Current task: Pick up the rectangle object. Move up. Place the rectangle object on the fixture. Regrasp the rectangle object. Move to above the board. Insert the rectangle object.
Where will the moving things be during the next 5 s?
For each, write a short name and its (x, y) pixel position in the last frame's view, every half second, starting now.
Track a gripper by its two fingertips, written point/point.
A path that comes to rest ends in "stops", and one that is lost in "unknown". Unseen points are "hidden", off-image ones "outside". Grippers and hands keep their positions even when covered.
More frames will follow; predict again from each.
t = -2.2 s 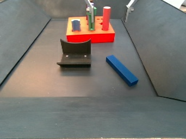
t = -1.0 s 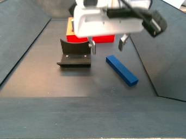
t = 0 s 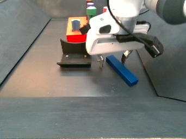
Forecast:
blue rectangular block: (122, 71) (118, 72) (119, 70) (118, 69) (121, 61) (125, 50) (130, 34) (123, 20) (106, 11) (93, 7) (81, 14)
gripper: (102, 66)/(121, 63) (108, 65)/(116, 64) (109, 64)/(117, 63) (108, 63)/(117, 62) (110, 55)/(119, 54) (110, 46)/(120, 45) (113, 30)/(124, 29) (110, 16)/(121, 16) (97, 9)/(108, 9) (85, 5)/(96, 6) (77, 9)/(87, 9)

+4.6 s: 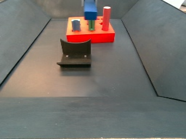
blue rectangular block: (90, 7) (79, 16) (78, 17) (77, 18) (77, 24) (77, 37) (77, 44) stops
gripper: (83, 5)/(94, 6) (75, 10)/(85, 11) (70, 10)/(81, 10) (71, 8)/(82, 8) (72, 10)/(82, 10) (72, 28)/(82, 28) (67, 33)/(87, 33) (64, 17)/(86, 17) outside outside outside

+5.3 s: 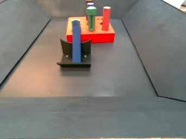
blue rectangular block: (77, 44) (77, 44) (77, 44) (77, 44) (77, 44) (77, 44) (77, 44) (77, 38) (77, 28) (77, 12) (81, 1)
gripper: outside outside outside outside outside (64, 18)/(87, 17) (65, 33)/(86, 31) (71, 34)/(80, 34) (71, 19)/(82, 19) outside outside

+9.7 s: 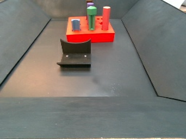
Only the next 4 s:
blue rectangular block: hidden hidden hidden (76, 3) (76, 6) (75, 8) (74, 10) (74, 12) (75, 13)
gripper: outside outside outside outside outside outside (70, 4)/(77, 4) (71, 8)/(77, 8) (71, 8)/(78, 8)

